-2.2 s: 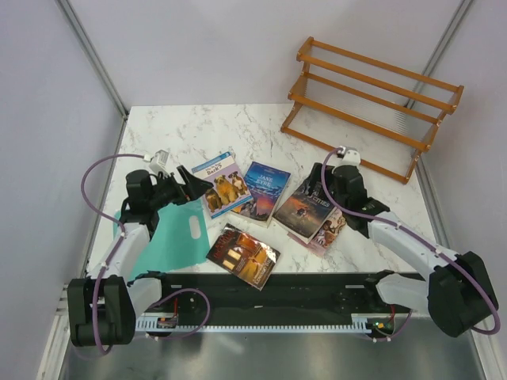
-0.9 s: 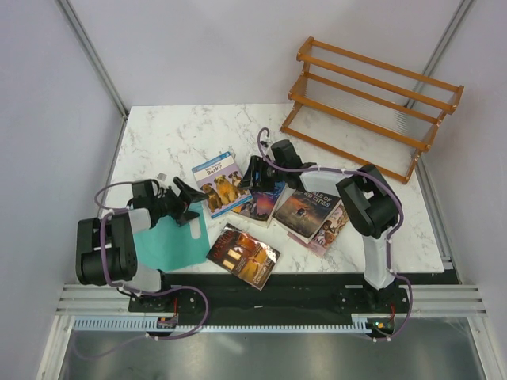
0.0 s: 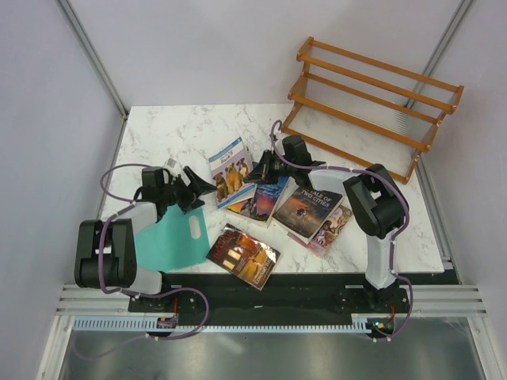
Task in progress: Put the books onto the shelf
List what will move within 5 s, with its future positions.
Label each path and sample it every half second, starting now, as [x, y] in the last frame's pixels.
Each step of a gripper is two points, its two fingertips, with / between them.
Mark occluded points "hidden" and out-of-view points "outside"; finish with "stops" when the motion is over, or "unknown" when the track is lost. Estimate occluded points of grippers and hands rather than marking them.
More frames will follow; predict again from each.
purple dog book: [233, 173] [235, 165] [243, 164] [247, 171] [250, 175] [258, 168] [269, 157] [275, 150] [276, 148] [285, 113] [293, 117]
robot's left gripper: [204, 201]/[216, 188] [219, 193]/[224, 186] [227, 184]/[227, 184] [229, 187]/[229, 187] [235, 193]/[239, 188] [244, 189]/[244, 189] [257, 172]/[257, 172] [259, 166]/[259, 166] [260, 167]/[260, 167] [253, 164]/[254, 158] [244, 173]/[252, 171]
robot's right gripper: [245, 181]/[245, 181] [239, 172]/[239, 172] [250, 183]/[255, 186] [252, 193]/[263, 199] [258, 199]/[259, 199] [257, 192]/[265, 197] [274, 181]/[286, 192] [279, 177]/[285, 188] [282, 177]/[282, 177] [291, 144]/[291, 144] [304, 127]/[304, 127]

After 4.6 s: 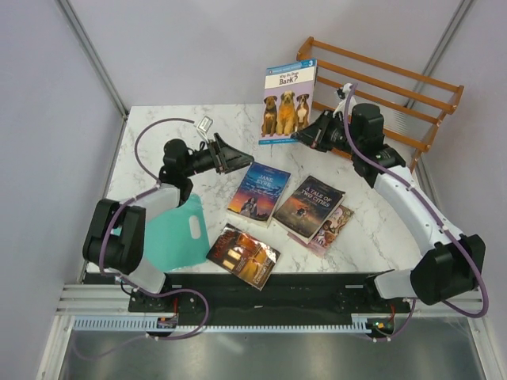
purple dog book: [288, 103] [295, 121] [304, 126] [315, 115] [322, 101] [321, 92] [320, 91] [321, 94] stops
robot's left gripper: [249, 162]/[253, 158] [242, 181]/[250, 179] [240, 192]/[249, 189] [239, 196]/[248, 194] [239, 198]/[248, 195] [238, 201]/[248, 199] [238, 202]/[248, 199] [237, 205]/[247, 203] stops
robot's right gripper: [294, 136]/[294, 136] [303, 139]/[303, 139] [310, 151]/[310, 151] [318, 139]/[318, 139] [320, 129]/[320, 129] [320, 112]/[320, 112] [311, 105]/[317, 114] [313, 109]/[320, 120] [319, 115]/[319, 116] [322, 110]/[329, 120] [327, 113]/[340, 129]

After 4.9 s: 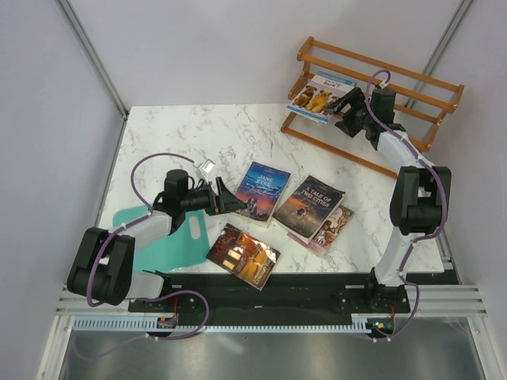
blue Jane Eyre book: [259, 193] [259, 193] [259, 193] [256, 192] [254, 190] [255, 191] [253, 190] [250, 183] [254, 173] [257, 160] [258, 151]
robot's left gripper: [236, 208]/[246, 205] [234, 201]/[247, 198] [231, 200]/[246, 193] [235, 195]/[249, 187] [232, 193]/[247, 184] [235, 192]/[249, 184] [226, 191]/[238, 182] [245, 183]/[245, 182] [247, 175]/[248, 173] [252, 157]/[251, 154] [253, 152]/[252, 149]
robot's right gripper: [326, 108]/[337, 124] [330, 136]/[346, 151] [279, 195]/[298, 202] [266, 190]/[278, 198] [258, 183]/[267, 190] [254, 199]/[257, 200] [251, 195]/[253, 196] [249, 191]/[254, 194] [256, 185]/[272, 191] [260, 173]/[272, 181] [255, 181]/[261, 186]

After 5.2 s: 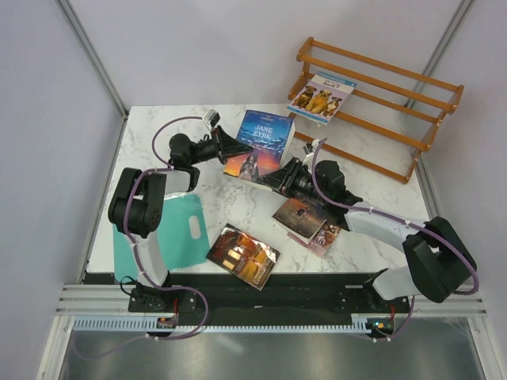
blue Jane Eyre book: [259, 149] [264, 151] [283, 170] [301, 189] [290, 193] [296, 187] [302, 182] [295, 172] [286, 160] [284, 162] [289, 166]
dark Tale of Two Cities book: [309, 208] [309, 208] [309, 208] [309, 208] [311, 208] [318, 204] [323, 201] stops
robot's left gripper: [253, 151]/[253, 148] [246, 150]/[245, 144] [222, 149]/[222, 145] [234, 165]/[240, 160] [223, 163]/[243, 161] [223, 169]/[240, 168] [231, 173]/[246, 169] [259, 178]/[267, 174] [272, 175]/[276, 170] [283, 171]/[284, 163] [282, 161]/[282, 158]
robot's right gripper: [259, 180]/[262, 183] [264, 182]/[268, 184] [293, 191]/[298, 193] [297, 207]/[303, 209] [298, 216]/[304, 218] [307, 208]/[313, 210] [308, 205]/[315, 206] [299, 205]/[305, 205] [290, 183]/[295, 183] [287, 185]/[291, 186] [289, 187]/[305, 194]

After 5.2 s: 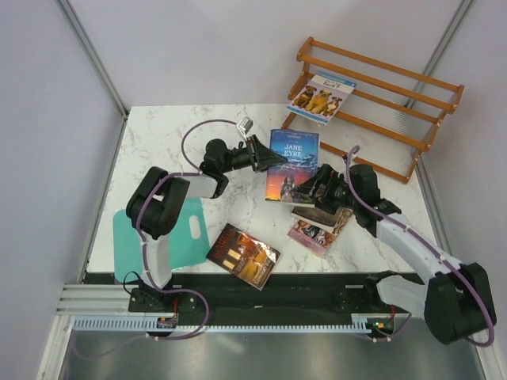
blue Jane Eyre book: [292, 168] [298, 147] [301, 143] [304, 146] [307, 143] [310, 138] [308, 139] [304, 152] [300, 158] [295, 158] [289, 158]
robot's left gripper: [286, 160]/[287, 159] [291, 142]/[292, 140] [299, 132]/[300, 130] [299, 142]/[300, 139] [299, 140]/[299, 137] [304, 134]/[304, 132] [302, 134]/[302, 131] [298, 145]/[298, 142] [292, 162]/[294, 158] [283, 159]/[286, 156] [278, 157]/[281, 154]
robot's right gripper: [295, 189]/[309, 201] [317, 180]/[319, 195] [299, 183]/[301, 197] [300, 171]/[304, 184] [297, 170]/[301, 183] [295, 170]/[297, 181] [295, 166]/[297, 177] [296, 166]/[300, 177] [292, 174]/[296, 180] [289, 176]/[294, 183] [286, 177]/[293, 183]

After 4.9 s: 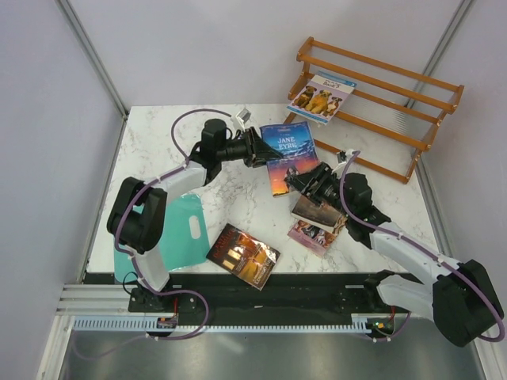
blue Jane Eyre book: [291, 158] [285, 155] [284, 152] [291, 140] [291, 140] [296, 138] [300, 139] [298, 147] [298, 153] [305, 152] [313, 158]
robot's left gripper: [279, 158]/[281, 155] [274, 155]/[276, 152] [274, 154]/[276, 152] [280, 139]/[282, 137] [282, 141]/[284, 138] [284, 141]/[286, 138] [290, 138]/[291, 135] [285, 154]/[287, 151] [282, 162]/[284, 159] [261, 159]/[266, 154] [250, 164]/[255, 159]
robot's right gripper: [286, 178]/[293, 183] [298, 178]/[303, 185] [294, 173]/[299, 183] [299, 173]/[305, 184] [299, 169]/[303, 180] [289, 172]/[292, 182] [286, 168]/[288, 179] [295, 169]/[299, 180] [301, 175]/[302, 178] [312, 167]/[314, 170] [318, 171]/[321, 174]

